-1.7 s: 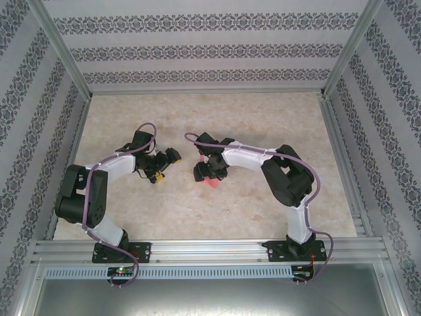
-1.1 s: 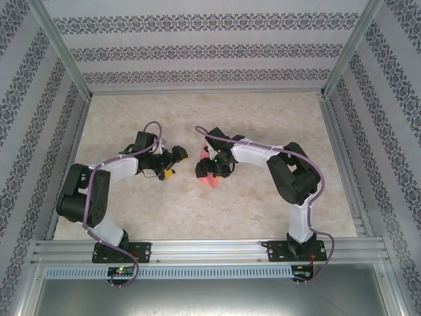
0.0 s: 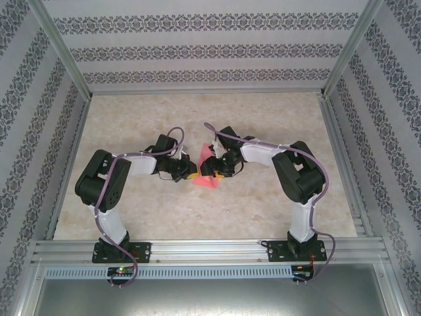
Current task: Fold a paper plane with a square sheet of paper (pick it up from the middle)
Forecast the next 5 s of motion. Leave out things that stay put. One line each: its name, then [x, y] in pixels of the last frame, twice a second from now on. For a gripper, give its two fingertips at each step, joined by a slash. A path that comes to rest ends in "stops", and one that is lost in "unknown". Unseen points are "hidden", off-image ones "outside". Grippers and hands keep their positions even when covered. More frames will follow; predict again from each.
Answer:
robot's left gripper: [199, 174]/[199, 173] [201, 177]/[201, 176] [201, 176]/[201, 176] [204, 171]/[206, 170] [207, 167]/[209, 165] [207, 166]/[209, 164] [207, 166]/[209, 164] [208, 165]/[210, 163] [208, 163]/[210, 161] [211, 160]/[213, 158] [211, 162]/[213, 161]
robot's right gripper: [204, 175]/[215, 176] [203, 166]/[214, 170] [209, 162]/[216, 165] [211, 165]/[217, 167] [211, 164]/[217, 167] [217, 155]/[225, 159] [211, 163]/[218, 165] [213, 162]/[215, 162] [216, 163]/[217, 163] stops

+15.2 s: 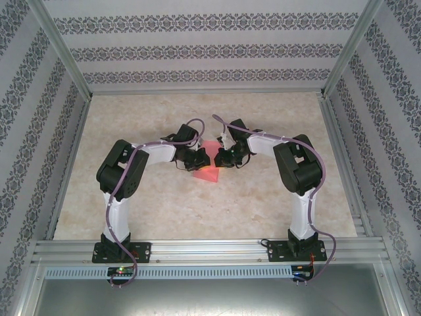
robot's left gripper: [208, 166]/[210, 166] [200, 160]/[202, 160] [198, 156]/[199, 156] [207, 165]/[208, 164] stops
robot's right gripper: [217, 167]/[218, 167] [217, 167]/[218, 167] [217, 167]/[218, 167] [217, 166]/[218, 166] [214, 159]/[214, 159] [208, 172]/[208, 172] [211, 174]/[211, 174] [212, 175]/[212, 175] [213, 177]/[213, 177] [222, 183]/[222, 183] [209, 171]/[209, 171]

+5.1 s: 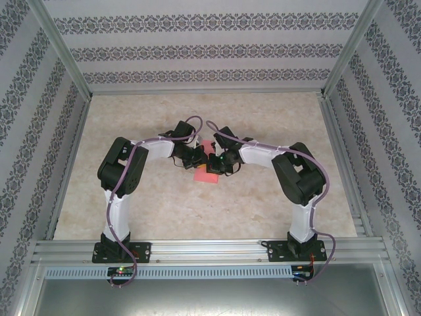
robot's left gripper: [207, 165]/[208, 165] [207, 166]/[207, 166] [208, 167]/[208, 167] [208, 167]/[208, 167] [208, 167]/[208, 166] [204, 163]/[211, 159] [189, 164]/[203, 155] [195, 162]/[206, 152] [200, 163]/[208, 156] [203, 164]/[209, 158] [206, 163]/[211, 158]
robot's right gripper: [209, 172]/[209, 172] [210, 175]/[210, 175] [220, 183]/[220, 183] [210, 170]/[210, 170] [218, 182]/[218, 182] [219, 166]/[224, 168] [214, 159]/[221, 162] [215, 161]/[217, 162] [218, 161]/[218, 161] [220, 160]/[220, 160] [219, 158]/[222, 159]

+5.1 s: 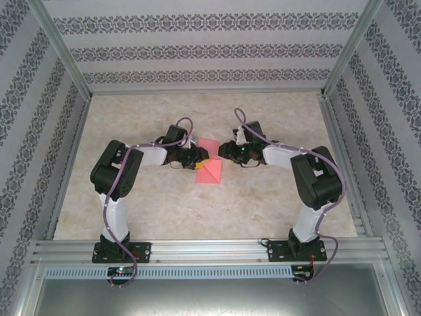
pink paper sheet: [209, 161] [190, 154] [171, 148] [158, 145] [171, 155] [181, 161] [185, 163] [188, 164] stops
robot's left gripper: [206, 163]/[210, 159] [206, 163]/[207, 162] [184, 141]/[186, 141] [166, 146]/[167, 146] [182, 159]/[184, 160] [196, 168]/[202, 170] [200, 169]/[212, 169] [201, 171]/[204, 171] [202, 171]/[202, 171] [186, 159]/[193, 157] [166, 171]/[184, 164]
robot's right gripper: [219, 154]/[224, 157] [226, 137]/[240, 144] [238, 134]/[256, 143] [244, 135]/[263, 145] [249, 138]/[268, 148] [250, 139]/[269, 151] [244, 140]/[261, 152] [220, 155]/[223, 157] [209, 164]/[209, 165] [211, 168]/[211, 169] [211, 168]/[211, 169]

